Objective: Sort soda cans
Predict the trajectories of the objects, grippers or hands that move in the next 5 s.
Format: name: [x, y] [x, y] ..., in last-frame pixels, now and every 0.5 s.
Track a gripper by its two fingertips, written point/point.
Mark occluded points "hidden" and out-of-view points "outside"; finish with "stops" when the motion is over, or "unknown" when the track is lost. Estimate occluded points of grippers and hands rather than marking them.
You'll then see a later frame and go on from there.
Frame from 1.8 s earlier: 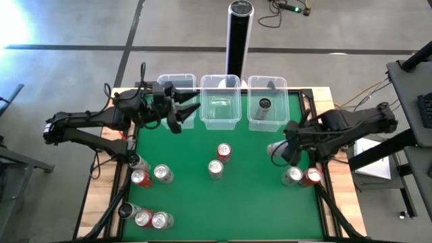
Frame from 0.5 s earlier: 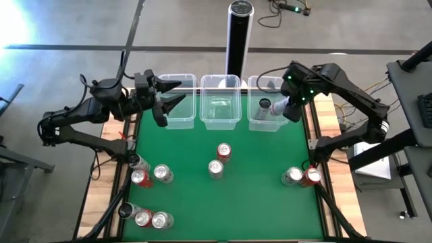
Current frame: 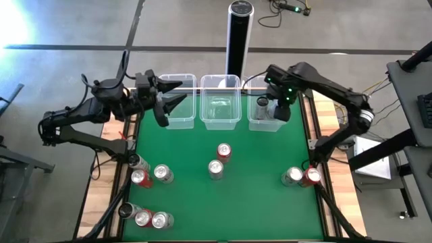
left gripper: [187, 95]/[182, 82] [189, 98]/[185, 85] [182, 108]/[177, 96] [175, 117]/[169, 106] [165, 137]/[161, 127] [155, 160]/[155, 146] [139, 169]/[145, 155] stops
right gripper: [278, 114]/[272, 102] [276, 118]/[271, 106] [274, 117]/[270, 103] [273, 117]/[269, 101] [252, 122]/[249, 106] [215, 155]/[214, 137] [207, 168]/[206, 150] [207, 168]/[207, 149] [209, 166]/[209, 148] stops

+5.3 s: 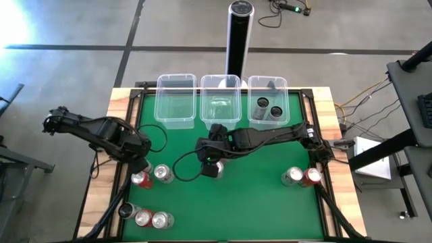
white can with black lid: [141, 164] [142, 165] [142, 165] [157, 146] [188, 122] [212, 114] [218, 111] stops
left gripper: [141, 171]/[146, 157] [142, 171]/[148, 159] [141, 171]/[147, 159] [152, 152]/[156, 139] [183, 128]/[186, 114] [208, 120]/[212, 106] [214, 117]/[218, 103] [214, 117]/[218, 103] [213, 115]/[218, 101] stops
right gripper: [213, 165]/[213, 147] [213, 165]/[213, 147] [213, 165]/[213, 146] [213, 151]/[216, 132] [222, 134]/[227, 116] [219, 128]/[224, 105] [214, 123]/[218, 100] [213, 121]/[215, 98] [214, 122]/[217, 99] [215, 121]/[219, 101] [217, 120]/[222, 102]

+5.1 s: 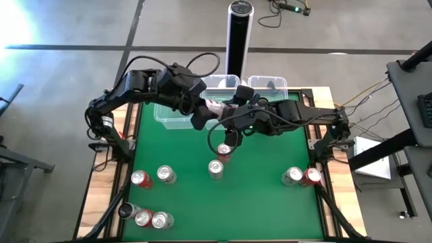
white can with black lid: [216, 109] [218, 107] [226, 93] [224, 93] [223, 97] [226, 108] [223, 116] [222, 119] [233, 104] [251, 85] [264, 87]
left gripper: [210, 115]/[215, 101] [207, 111]/[204, 93] [203, 116]/[202, 91] [225, 121]/[221, 96] [231, 121]/[225, 98] [227, 124]/[221, 106] [222, 128]/[215, 114] [221, 131]/[214, 116] [210, 121]/[203, 103] [195, 108]/[187, 87] [187, 110]/[178, 89]
right gripper: [217, 119]/[223, 103] [219, 118]/[225, 101] [222, 108]/[231, 89] [219, 111]/[229, 90] [218, 113]/[227, 91] [223, 118]/[229, 94] [227, 124]/[229, 104] [226, 123]/[224, 108] [237, 109]/[233, 96] [254, 91]/[249, 78] [266, 92]/[261, 80]

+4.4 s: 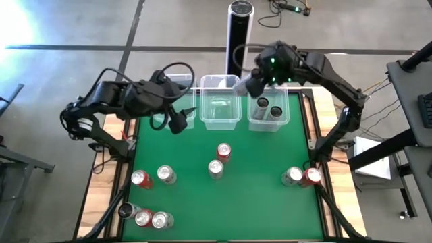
white can with black lid: [248, 84] [261, 86] [271, 89] [271, 94] [272, 98] [272, 99] [272, 99] hidden hidden hidden hidden
left gripper: [196, 107]/[188, 87] [189, 110]/[179, 89] [182, 112]/[172, 91] [182, 114]/[173, 93] [183, 113]/[172, 93] [181, 112]/[171, 92] [166, 117]/[157, 98] [149, 139]/[144, 121] [146, 159]/[148, 140] [132, 199]/[140, 183] [130, 216]/[136, 198]
right gripper: [252, 90]/[246, 78] [264, 92]/[259, 79] [274, 94]/[269, 82] [274, 98]/[269, 86] [275, 100]/[269, 89] [273, 102]/[268, 88] [265, 97]/[263, 81] [238, 102]/[244, 88] [234, 113]/[242, 98] [234, 107]/[241, 91] [234, 108]/[241, 92]

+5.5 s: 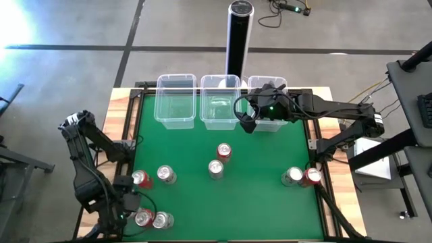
white can with black lid: [130, 211] hidden hidden [126, 202] [120, 198] [161, 166] [199, 153] [235, 143] [232, 166] [225, 184] hidden
left gripper: [131, 219]/[136, 202] [132, 219]/[135, 204] [129, 215]/[132, 200] [126, 211]/[130, 196] [116, 205]/[122, 191] [158, 174]/[157, 159] [196, 162]/[194, 145] [230, 152]/[230, 135] [228, 174]/[228, 158] [221, 194]/[224, 177] [218, 196]/[221, 179]
right gripper: [235, 112]/[242, 96] [235, 112]/[242, 96] [234, 114]/[241, 98] [233, 116]/[240, 101] [231, 116]/[238, 102] [227, 116]/[233, 100] [236, 121]/[240, 104] [256, 129]/[259, 113] [268, 152]/[269, 136] [263, 177]/[264, 159] [262, 182]/[262, 163]

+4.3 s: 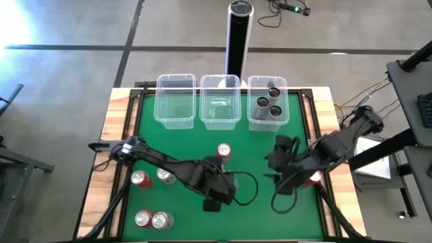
white can with black lid: [225, 184] hidden hidden [214, 190] [214, 190] hidden hidden hidden hidden [234, 122] [249, 98]
left gripper: [223, 192]/[225, 177] [219, 195]/[222, 178] [215, 198]/[219, 180] [208, 201]/[213, 181] [197, 196]/[195, 174] [190, 174]/[183, 153] [191, 164]/[183, 142] [193, 157]/[186, 136] [189, 144]/[180, 124] [181, 127]/[169, 108] [183, 121]/[170, 104]
right gripper: [264, 175]/[265, 157] [262, 180]/[263, 161] [261, 185]/[261, 165] [248, 197]/[247, 175] [218, 199]/[218, 178] [210, 198]/[210, 179] [211, 198]/[211, 181] [212, 197]/[212, 182] [220, 177]/[219, 162] [232, 143]/[230, 128] [252, 104]/[248, 91]

